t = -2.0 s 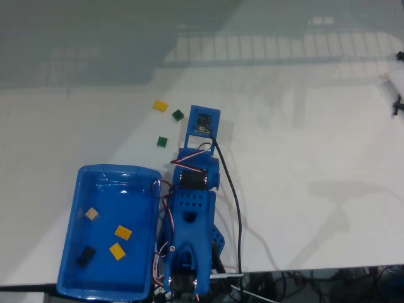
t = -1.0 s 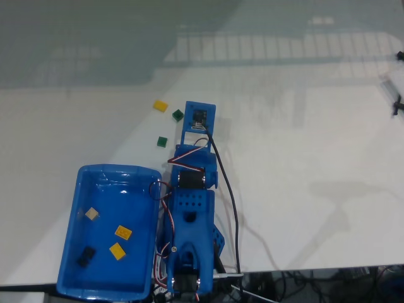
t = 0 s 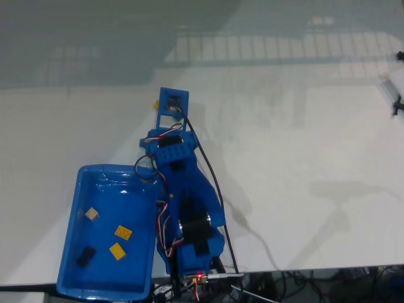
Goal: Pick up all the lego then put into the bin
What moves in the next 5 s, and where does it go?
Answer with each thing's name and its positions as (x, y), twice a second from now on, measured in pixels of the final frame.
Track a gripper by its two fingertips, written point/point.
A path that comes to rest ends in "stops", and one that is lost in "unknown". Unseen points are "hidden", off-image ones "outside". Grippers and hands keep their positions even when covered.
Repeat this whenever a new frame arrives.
yellow lego brick: (123, 232) (123, 232) (123, 232) (123, 232) (123, 232) (131, 228) stops
gripper: (171, 146)/(148, 141) (176, 144)/(157, 139) (176, 144)/(169, 143) (172, 132)/(167, 130) (98, 169)/(93, 171) (113, 218)/(95, 234) (126, 125)/(96, 119) (186, 110)/(171, 91) (190, 117)/(179, 101) (184, 121)/(173, 107) (183, 122)/(175, 112)

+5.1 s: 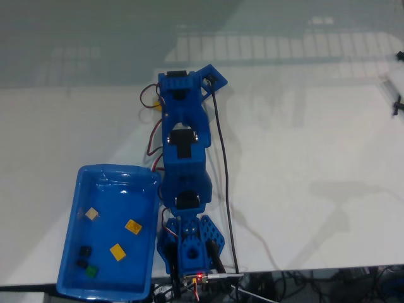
gripper: (183, 121)/(175, 111) (182, 119)/(180, 116) (112, 122)/(106, 120) (106, 220)/(101, 223) (108, 217)/(81, 233) (134, 115)/(109, 97) (165, 106)/(149, 86) (164, 109)/(146, 93) (167, 113)/(149, 98) (168, 111)/(151, 98) (168, 111)/(157, 103)

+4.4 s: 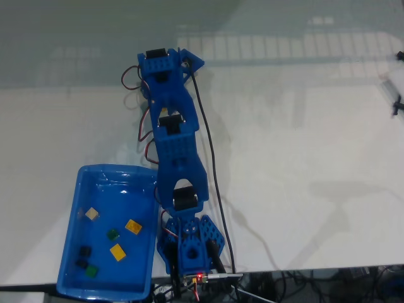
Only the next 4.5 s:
yellow lego brick: (160, 106) (161, 108) (162, 109) hidden hidden (96, 234) stops
gripper: (168, 111)/(151, 97) (168, 112)/(156, 102) (168, 110)/(162, 105) (121, 88)/(113, 83) (96, 209)/(86, 214) (107, 216)/(86, 232) (94, 171)/(77, 175) (179, 117)/(179, 117) (195, 153)/(195, 153) (196, 166)/(196, 166)

